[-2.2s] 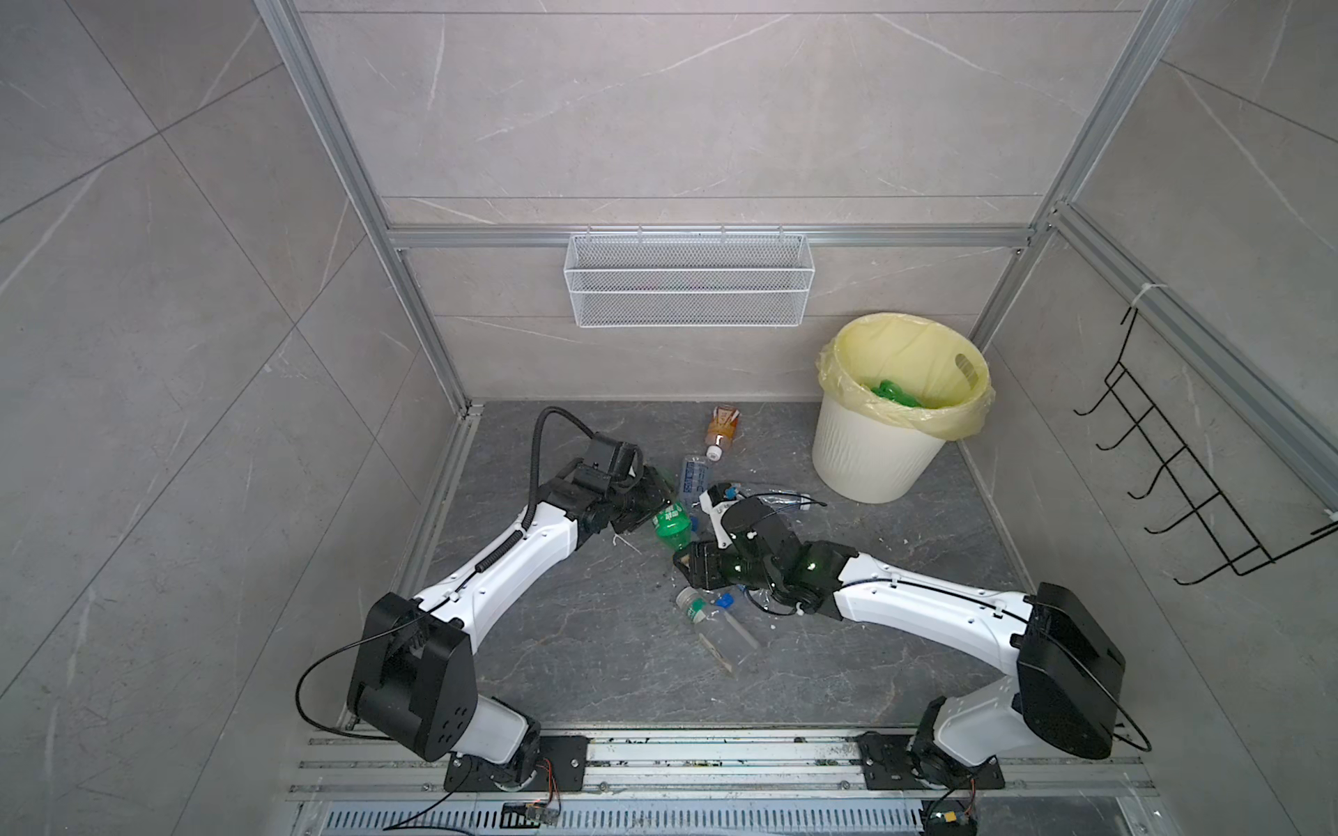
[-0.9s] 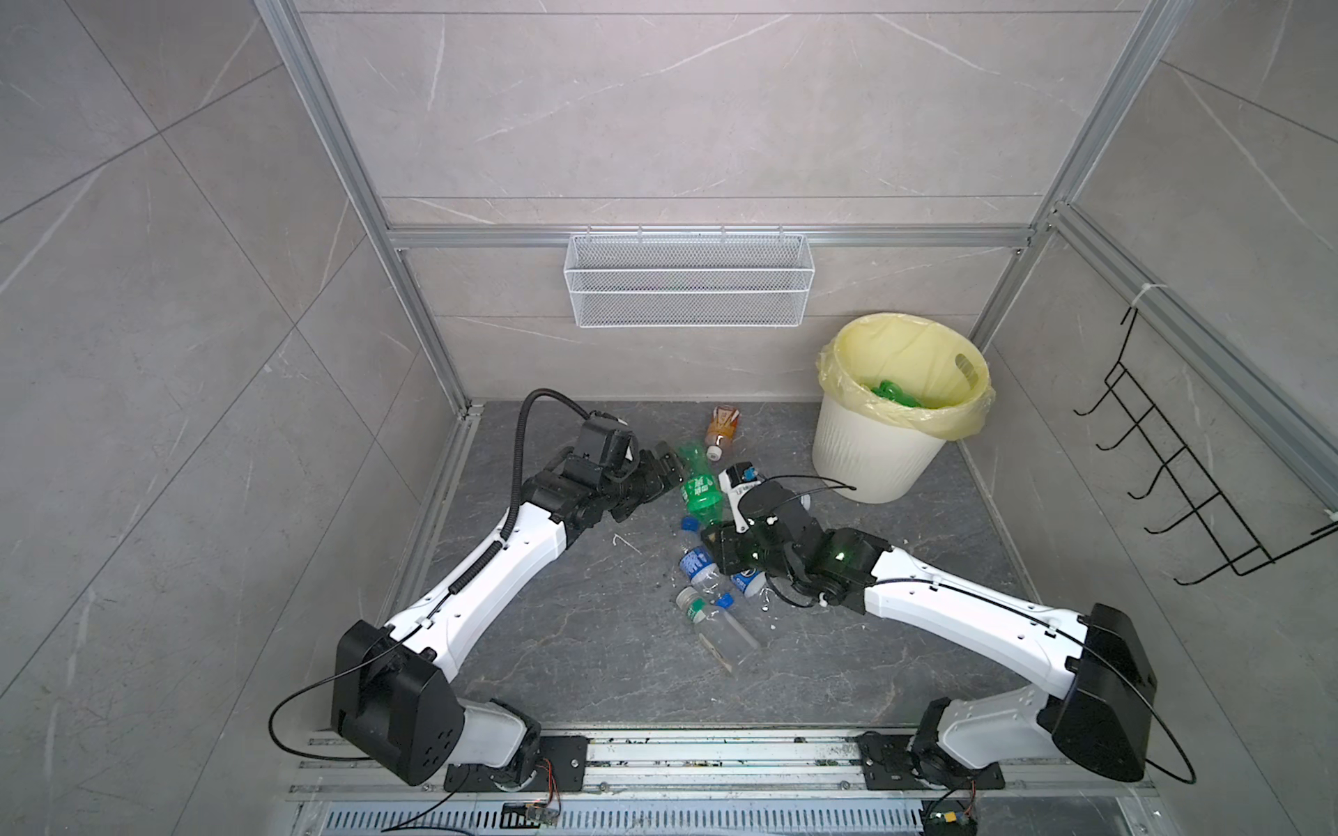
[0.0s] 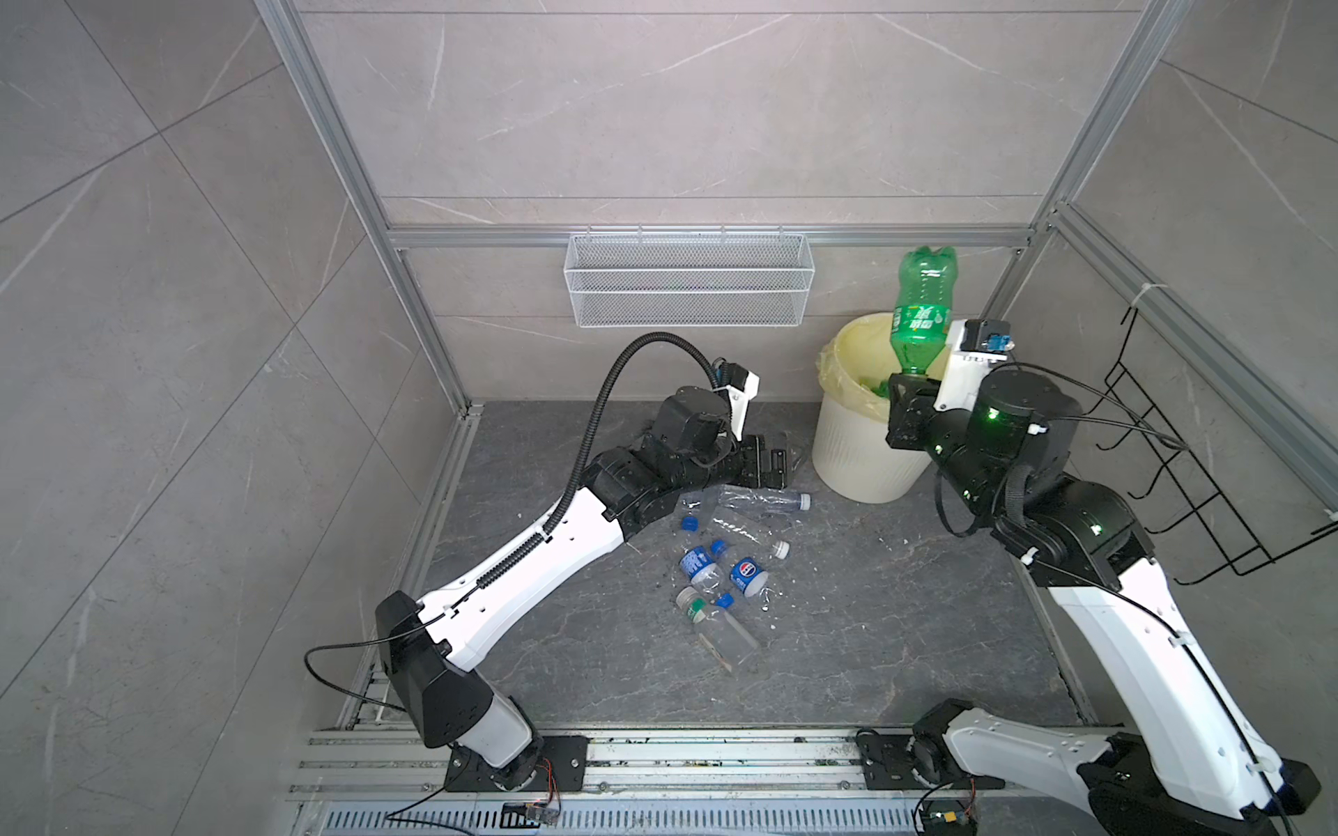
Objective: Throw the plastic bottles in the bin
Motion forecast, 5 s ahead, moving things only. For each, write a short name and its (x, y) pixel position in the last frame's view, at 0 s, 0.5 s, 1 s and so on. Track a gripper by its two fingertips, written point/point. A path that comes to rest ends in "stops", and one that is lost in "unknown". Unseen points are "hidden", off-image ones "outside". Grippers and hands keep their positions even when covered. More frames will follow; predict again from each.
green soda bottle: (922, 313) (930, 354) (934, 378) stops
robot's left gripper: (753, 445)/(807, 450) (749, 454)/(802, 460) (745, 465)/(798, 471) (725, 473)/(780, 476) (668, 491)/(719, 482) (652, 510)/(701, 501) (671, 494)/(717, 490) (667, 501)/(707, 498) (672, 501)/(701, 499) (671, 503)/(695, 502) (678, 488)/(701, 487)
robot's right gripper: (891, 378)/(914, 381) (911, 361)/(961, 378) (918, 347)/(980, 371) (888, 388)/(946, 410) (813, 441)/(871, 449) (759, 506)/(815, 501) (747, 510)/(801, 508) (740, 511)/(793, 509) (736, 511)/(789, 509) (735, 507)/(786, 509) (742, 486)/(788, 497)

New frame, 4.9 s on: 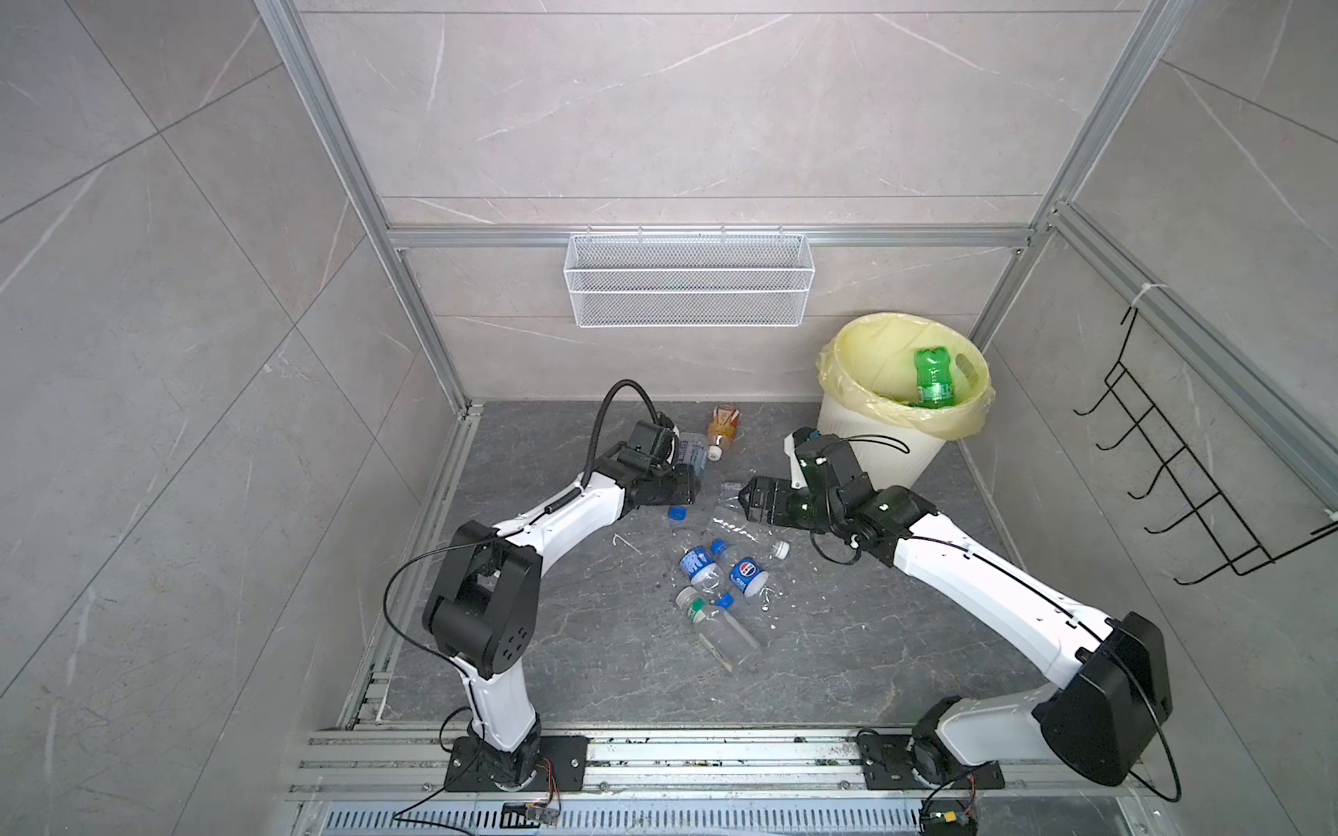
green soda bottle: (934, 378) (934, 378) (934, 378) (934, 378) (934, 378) (934, 378) (934, 378) (930, 380) (907, 389) stops
bluish bottle with blue cap: (688, 474) (713, 482) (731, 484) (748, 486) (776, 478) (872, 412) (968, 345) (895, 355) hidden hidden hidden
robot's left gripper: (675, 489)/(699, 487) (701, 501)/(724, 501) (722, 502)/(745, 503) (729, 503)/(756, 505) (715, 499)/(760, 503) (752, 451)/(803, 470) (801, 452)/(853, 487) (781, 468)/(831, 503) (752, 467)/(804, 498) (669, 460)/(720, 457) (684, 459)/(724, 451)
robot's right gripper: (740, 496)/(789, 504) (737, 464)/(779, 481) (728, 454)/(760, 472) (731, 456)/(751, 469) (752, 451)/(773, 463) (840, 379)/(867, 390) (967, 304)/(1004, 318) (918, 315)/(970, 343) (940, 304)/(994, 336) (850, 388)/(903, 408) (779, 463)/(831, 471)

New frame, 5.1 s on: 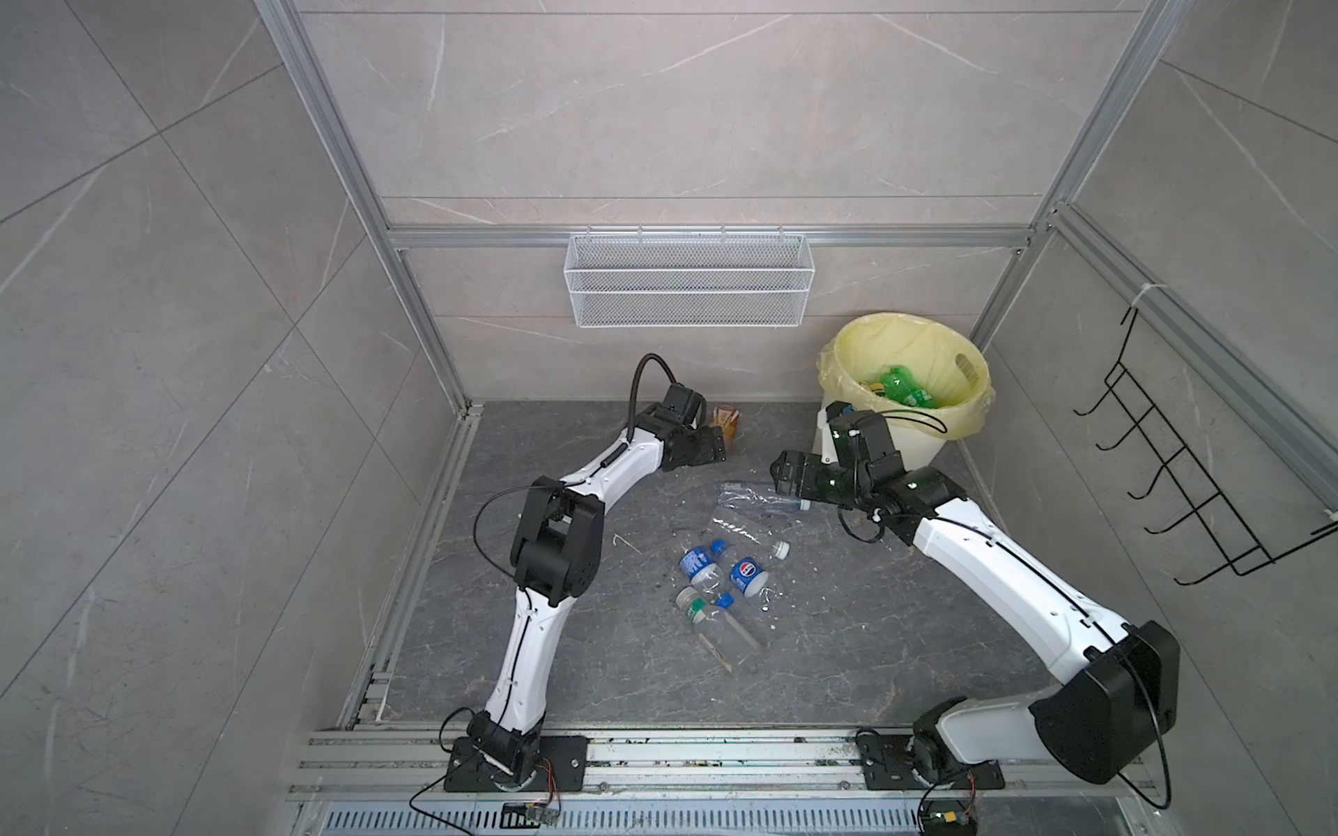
orange tea bottle: (721, 433) (721, 433) (721, 433) (721, 433) (717, 435) (706, 437) (687, 455) (690, 475) (693, 479) (704, 474) (794, 424)
robot's left gripper: (687, 457)/(724, 450) (696, 462)/(727, 456) (707, 455)/(728, 450) (714, 455)/(726, 452) (708, 472)/(720, 469) (697, 466)/(709, 463) (679, 493)/(692, 489) (686, 515)/(700, 511) (686, 513)/(699, 510) (676, 515)/(707, 508) (713, 482)/(764, 489)
robot's right gripper: (772, 468)/(823, 477) (756, 470)/(803, 479) (751, 471)/(798, 479) (751, 471)/(797, 479) (750, 469)/(797, 478) (743, 463)/(786, 477) (698, 460)/(736, 477) (679, 447)/(708, 467) (680, 455)/(697, 467) (693, 454)/(712, 463) (775, 399)/(796, 409)

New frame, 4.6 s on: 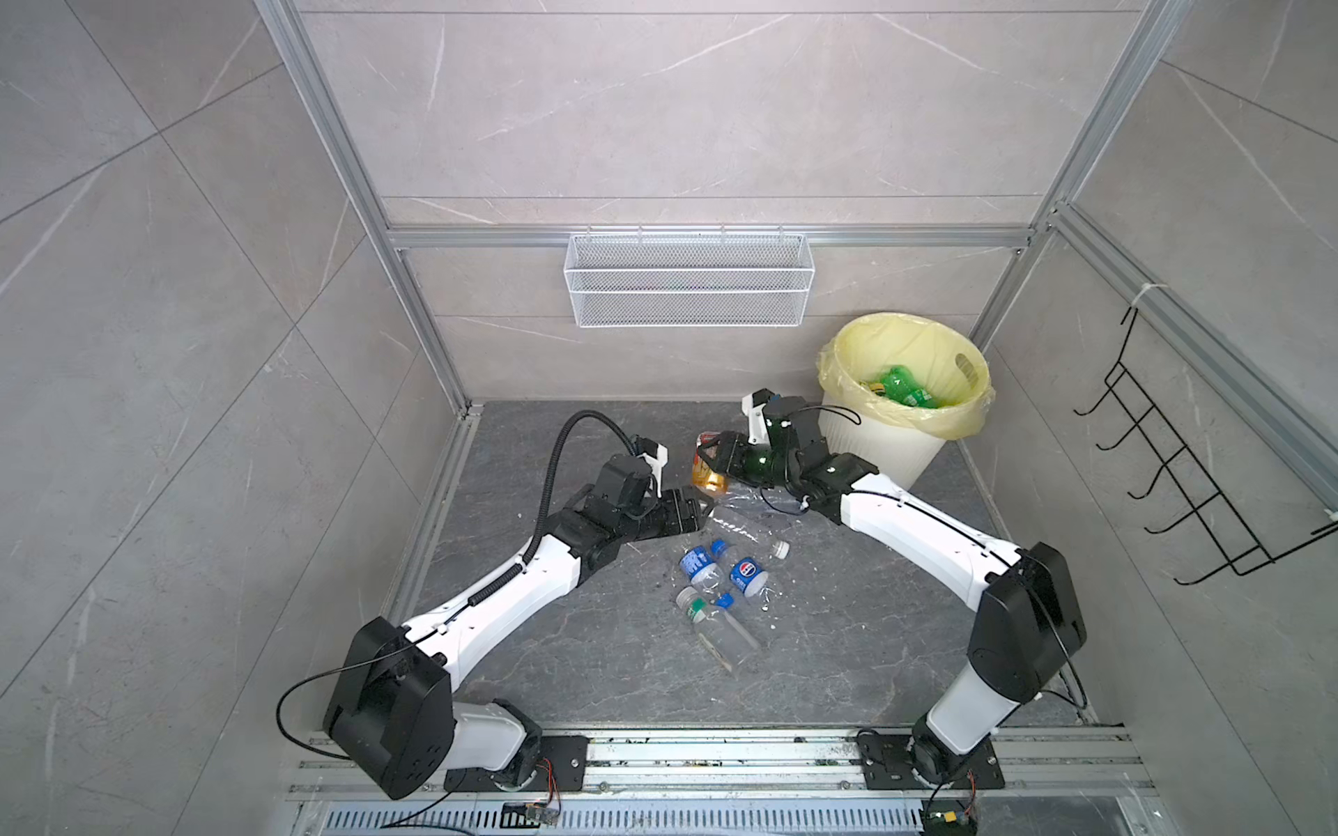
orange tea bottle: (709, 472) (815, 412) (937, 341) (903, 385) hidden hidden hidden hidden hidden hidden hidden
robot's left gripper: (675, 512)/(713, 504) (732, 470)/(784, 482) (789, 448)/(843, 478) (781, 449)/(835, 481) (774, 456)/(827, 487) (763, 459)/(817, 488) (738, 477)/(791, 502) (693, 509)/(749, 515) (662, 581)/(714, 564) (680, 613)/(728, 590) (701, 630)/(742, 612)
robot's right gripper: (699, 450)/(718, 459) (808, 384)/(829, 395) (938, 309)/(963, 324) (912, 325)/(956, 359) (932, 308)/(977, 345) (926, 322)/(970, 357) (897, 340)/(942, 372) (813, 420)/(866, 434) (768, 522)/(824, 518) (774, 557)/(829, 554) (779, 566)/(833, 565)

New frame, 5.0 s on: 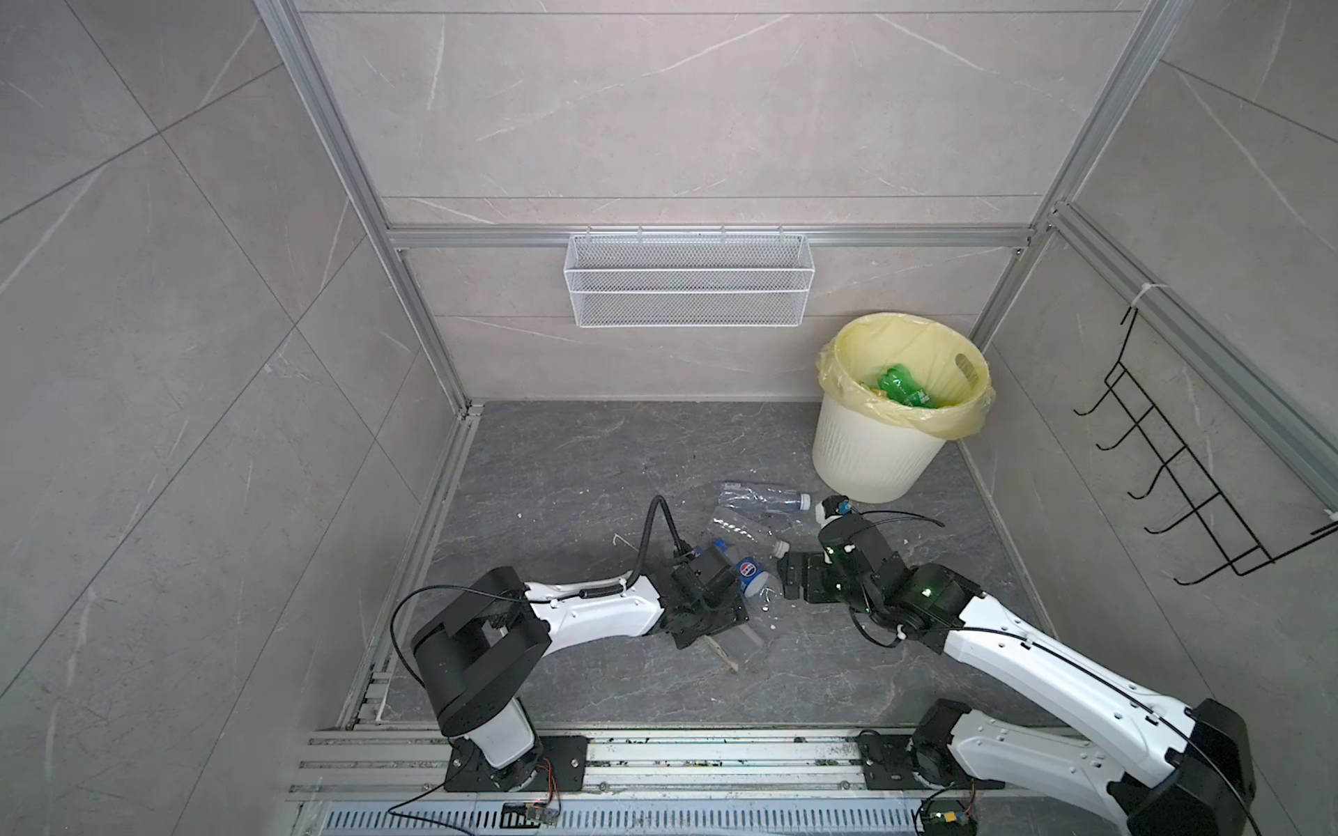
clear bottle with green neck band: (723, 631) (730, 629) (728, 615) (714, 603) (682, 595) (684, 553) (706, 498) (723, 470) (727, 462) (731, 457) (775, 430)
robot's left gripper: (701, 630)/(742, 612) (708, 627)/(743, 611) (715, 616)/(746, 600) (697, 603)/(725, 586) (659, 593)/(684, 574) (664, 549)/(690, 532) (691, 483)/(714, 465) (710, 460)/(730, 441) (718, 453)/(736, 434) (707, 456)/(731, 428) (686, 441)/(718, 412)
robot's right gripper: (779, 566)/(833, 565) (779, 566)/(833, 566) (781, 571)/(835, 571) (782, 571)/(836, 571) (778, 572)/(831, 574) (754, 557)/(805, 559) (728, 511)/(775, 512) (722, 492)/(765, 498) (715, 483)/(743, 488) (720, 481)/(745, 485) (759, 457)/(785, 464)

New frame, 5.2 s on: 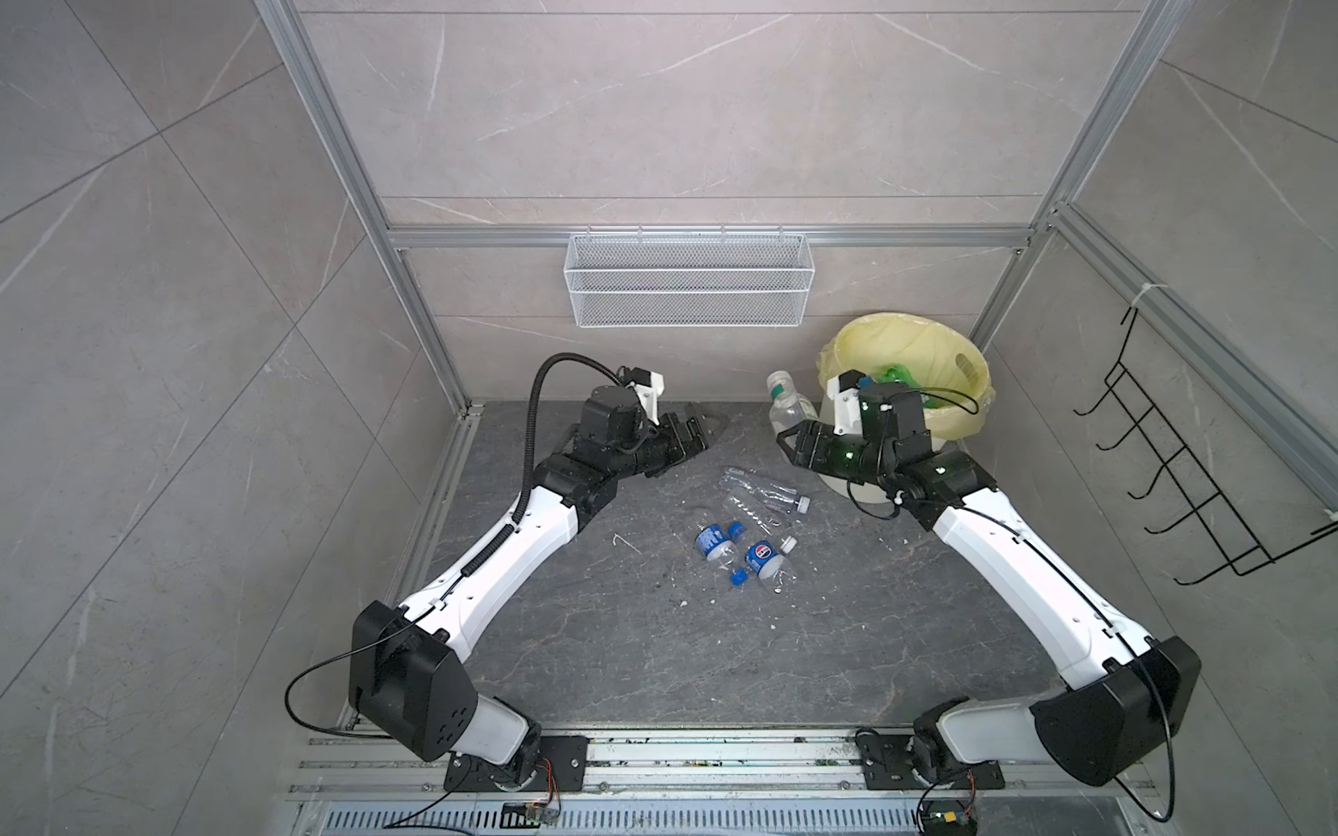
clear bottle with green neck band: (795, 416) (836, 370) (902, 319) (941, 300) (930, 342) (910, 388) (907, 387) hidden (907, 387) stops
robot's left gripper: (693, 444)/(729, 423) (761, 436)/(811, 457) (810, 416)/(860, 456) (838, 400)/(887, 445) (829, 423)/(876, 467) (814, 431)/(861, 472) (746, 448)/(801, 469) (684, 494)/(734, 483) (681, 542)/(725, 520) (686, 546)/(722, 523) (690, 550)/(719, 532)
robot's right gripper: (779, 439)/(805, 446) (818, 390)/(848, 399) (873, 342)/(905, 355) (926, 313)/(962, 328) (898, 343)/(949, 370) (913, 329)/(966, 358) (897, 353)/(950, 379) (812, 439)/(868, 448) (760, 516)/(815, 511) (751, 527)/(805, 521) (741, 532)/(794, 525)

